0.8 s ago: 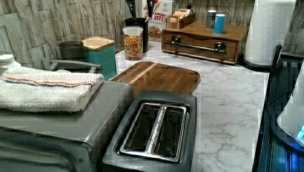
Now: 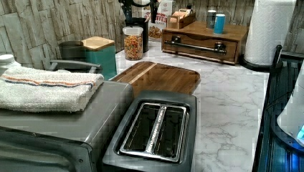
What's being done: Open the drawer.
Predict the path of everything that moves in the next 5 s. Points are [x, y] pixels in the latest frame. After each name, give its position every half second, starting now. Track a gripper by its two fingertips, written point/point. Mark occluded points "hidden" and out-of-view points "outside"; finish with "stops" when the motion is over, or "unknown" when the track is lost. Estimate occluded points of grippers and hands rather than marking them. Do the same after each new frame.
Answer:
wooden drawer with black metal handle: [203, 42] [203, 42] [203, 42] [203, 42] [203, 42] [203, 42] [203, 42] [203, 42] [203, 42] [199, 46] [192, 51]
robot gripper: [130, 20]/[153, 22] [147, 31]/[163, 29] [166, 34]/[179, 27] [170, 38]/[181, 30] [174, 41]/[183, 32] [175, 48]/[184, 38] [177, 57]/[186, 45] [180, 62]/[189, 50] [179, 63]/[188, 50] [174, 67]/[183, 54] [166, 72]/[176, 59]

